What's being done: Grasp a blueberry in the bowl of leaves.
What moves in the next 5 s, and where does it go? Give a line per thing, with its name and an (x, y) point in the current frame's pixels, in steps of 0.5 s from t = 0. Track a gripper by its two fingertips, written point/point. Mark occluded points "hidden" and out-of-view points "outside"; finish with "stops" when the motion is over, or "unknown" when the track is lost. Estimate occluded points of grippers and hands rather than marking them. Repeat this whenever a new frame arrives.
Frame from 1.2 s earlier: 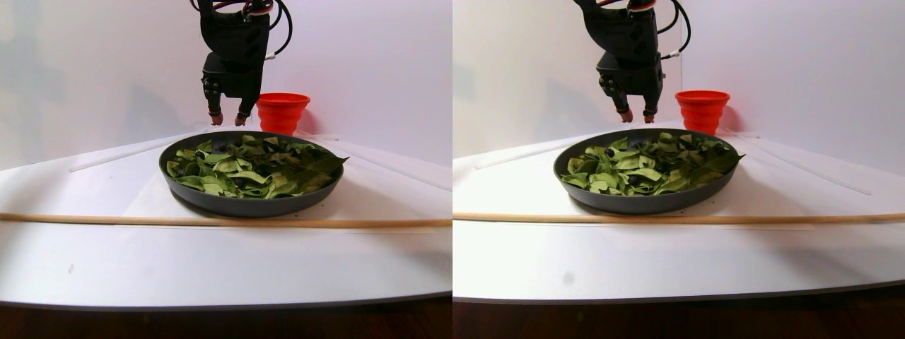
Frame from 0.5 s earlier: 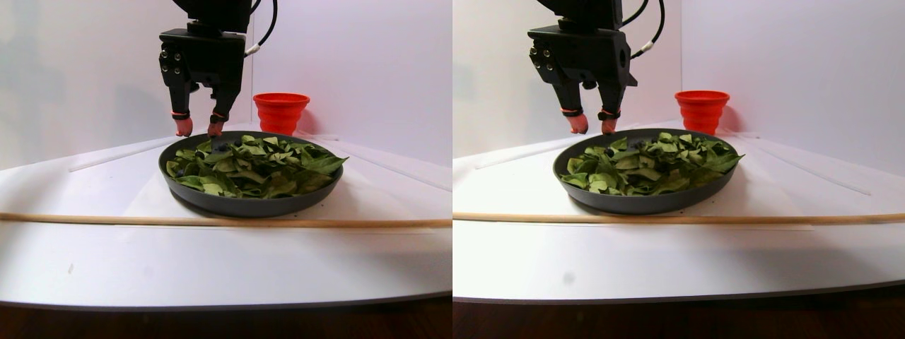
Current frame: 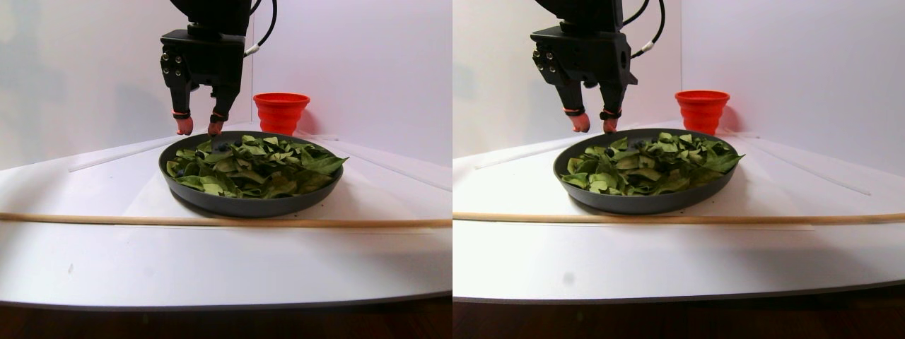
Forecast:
robot gripper: (187, 136)/(213, 136) (190, 140)/(215, 140) (191, 141)/(216, 141) (192, 141)/(216, 143) (190, 146)/(215, 147) (191, 151)/(215, 153) stops

